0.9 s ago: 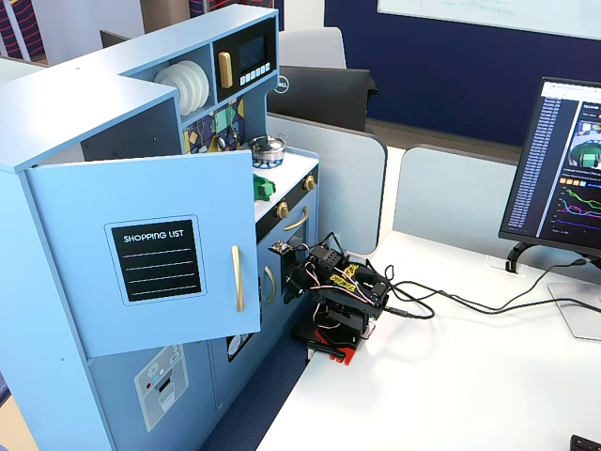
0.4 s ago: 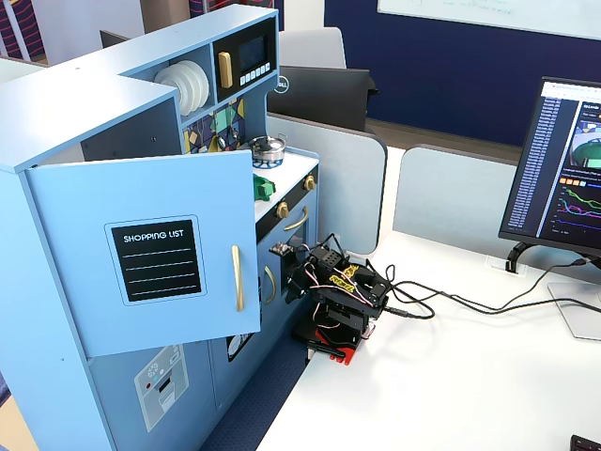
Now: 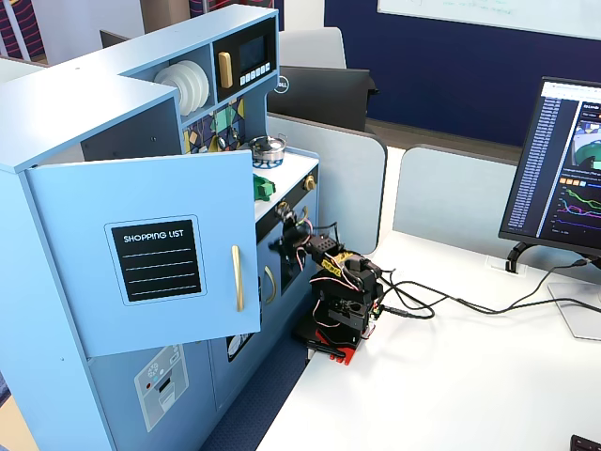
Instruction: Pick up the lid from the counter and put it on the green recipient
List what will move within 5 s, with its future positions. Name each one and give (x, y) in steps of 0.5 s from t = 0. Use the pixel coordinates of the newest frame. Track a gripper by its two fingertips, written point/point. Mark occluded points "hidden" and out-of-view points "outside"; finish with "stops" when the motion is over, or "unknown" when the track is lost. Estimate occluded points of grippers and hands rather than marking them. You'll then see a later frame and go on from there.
green toy pot: (250, 184) (250, 184) (250, 184) (249, 184) (248, 183) (244, 180) (231, 170) (219, 160) hidden hidden hidden
black robot gripper: (269, 247)/(271, 244) (261, 218)/(264, 215) (255, 201)/(258, 198) (247, 196)/(253, 191) (236, 193)/(243, 185) (232, 190)/(236, 186) (230, 179)/(233, 174) (227, 168)/(231, 163) (221, 177)/(225, 172) (216, 188)/(220, 184) (214, 191)/(220, 183)

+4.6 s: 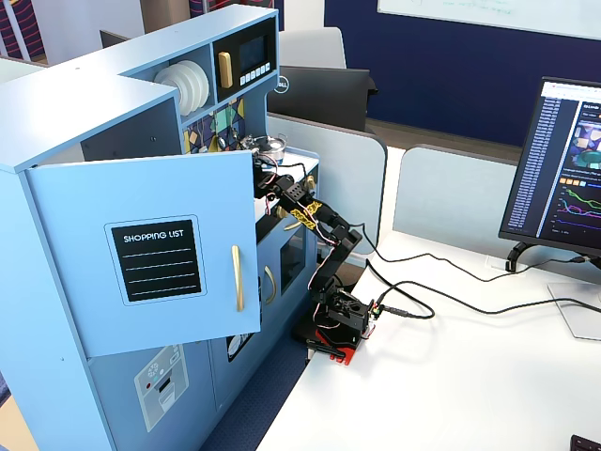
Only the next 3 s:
black robot gripper: (215, 191)/(219, 186) (213, 192)/(220, 183) (212, 192)/(221, 179) (228, 185)/(241, 170) (259, 224)/(273, 210) (274, 279)/(278, 275) (280, 298)/(283, 295)

